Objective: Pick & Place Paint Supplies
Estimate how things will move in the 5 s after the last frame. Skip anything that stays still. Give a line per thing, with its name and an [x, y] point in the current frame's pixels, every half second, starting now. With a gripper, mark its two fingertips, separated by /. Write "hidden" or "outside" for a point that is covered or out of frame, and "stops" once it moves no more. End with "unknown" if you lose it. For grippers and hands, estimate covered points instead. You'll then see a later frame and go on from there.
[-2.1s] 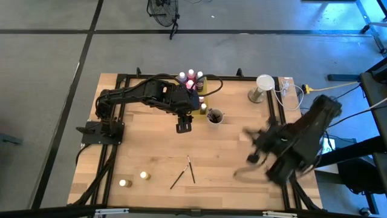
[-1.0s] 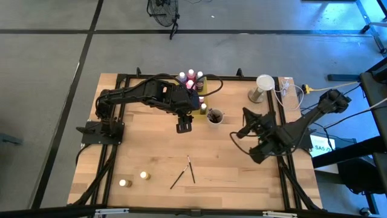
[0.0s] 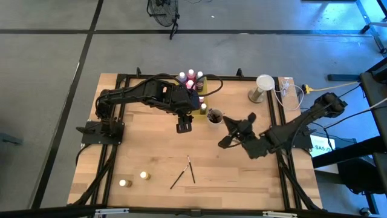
thin black paintbrush: [223, 123] [217, 112] [220, 111] [219, 113] [216, 114] stops
robot's right gripper: [225, 117]/[225, 117] [210, 103]/[210, 103] [225, 103]/[225, 103] [220, 107]/[220, 107] [219, 109]/[219, 109] [218, 112]/[218, 110] [218, 114]/[218, 110] [217, 113]/[217, 107] [217, 117]/[216, 111] [216, 123]/[215, 116] [220, 138]/[218, 131]

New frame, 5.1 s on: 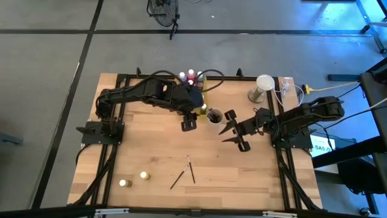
robot's left gripper: [197, 105]/[198, 115] [204, 116]/[206, 126] [183, 134]/[186, 145] [179, 162]/[179, 174] [163, 159]/[168, 169] [145, 176]/[149, 185] [139, 175]/[146, 183] [140, 171]/[145, 180] [141, 170]/[146, 179] [134, 155]/[139, 164] [137, 164]/[143, 172]
robot's right gripper: [221, 140]/[219, 134] [224, 151]/[221, 145] [225, 155]/[221, 149] [224, 156]/[221, 150] [225, 158]/[221, 152] [225, 158]/[221, 152] [222, 158]/[219, 151] stops

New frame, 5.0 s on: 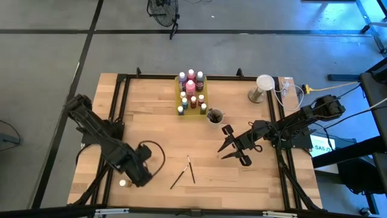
robot's left gripper: [137, 164]/[143, 172] [140, 170]/[146, 178] [140, 171]/[145, 179] [143, 171]/[148, 179] [142, 172]/[147, 180] [144, 172]/[148, 177] [144, 172]/[147, 177] [143, 174]/[146, 178] [143, 174]/[146, 178] [144, 166]/[146, 171] [160, 141]/[162, 145]

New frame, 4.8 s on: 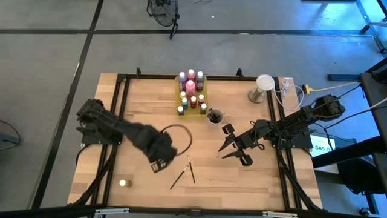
robot's left gripper: [152, 152]/[155, 156] [170, 124]/[171, 129] [183, 111]/[183, 116] [192, 101]/[192, 106] [191, 102]/[192, 106] [192, 105]/[192, 109] [195, 106]/[195, 110] [194, 108]/[196, 113] [194, 108]/[196, 114] [195, 105]/[196, 112] [195, 119]/[197, 127]
robot's right gripper: [222, 158]/[218, 151] [231, 171]/[226, 165] [232, 174]/[228, 170] [236, 179]/[232, 175] [236, 179]/[232, 175] [235, 179]/[231, 175] [236, 180]/[232, 176] [236, 180]/[232, 177] [236, 181]/[232, 177] [236, 181]/[232, 177] [234, 179]/[229, 175]

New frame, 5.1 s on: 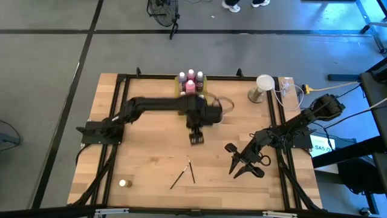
black paintbrush with silver ferrule: [180, 177] [180, 177] [180, 177] [180, 177] [180, 177] [180, 177] [179, 177] [179, 176] [178, 175] [175, 170] [179, 165]
robot's left gripper: [195, 127]/[196, 136] [193, 152]/[196, 161] [186, 161]/[192, 168] [183, 163]/[188, 170] [185, 164]/[190, 171] [185, 162]/[190, 169] [186, 160]/[192, 167] [184, 161]/[189, 166] [184, 163]/[186, 165] [184, 164]/[185, 164] [186, 158]/[186, 158]
robot's right gripper: [233, 178]/[229, 174] [240, 186]/[235, 182] [246, 192]/[241, 189] stops

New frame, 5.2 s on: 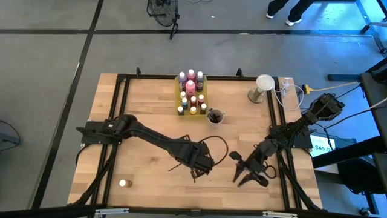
black paintbrush with silver ferrule: [181, 163] hidden [215, 139] [220, 135] [225, 130] [228, 128] [229, 129] [236, 128] [242, 126] [271, 96] [281, 96]
robot's left gripper: [193, 156]/[193, 156] [209, 143]/[209, 143] [217, 138]/[217, 138] [223, 122]/[223, 122] [230, 121]/[230, 121] [230, 127]/[230, 127] [230, 127]/[230, 127] [227, 128]/[227, 129] [228, 95]/[227, 100] [185, 83]/[185, 88] [174, 84]/[175, 90]
robot's right gripper: [239, 188]/[235, 184] [226, 172]/[224, 166] [226, 158]/[226, 152] [225, 137]/[227, 130] [220, 129]/[226, 119] [219, 127]/[226, 117] [215, 128]/[218, 123] [220, 126]/[220, 125] [233, 123]/[234, 122] [268, 92]/[268, 91] [283, 85]/[283, 84]

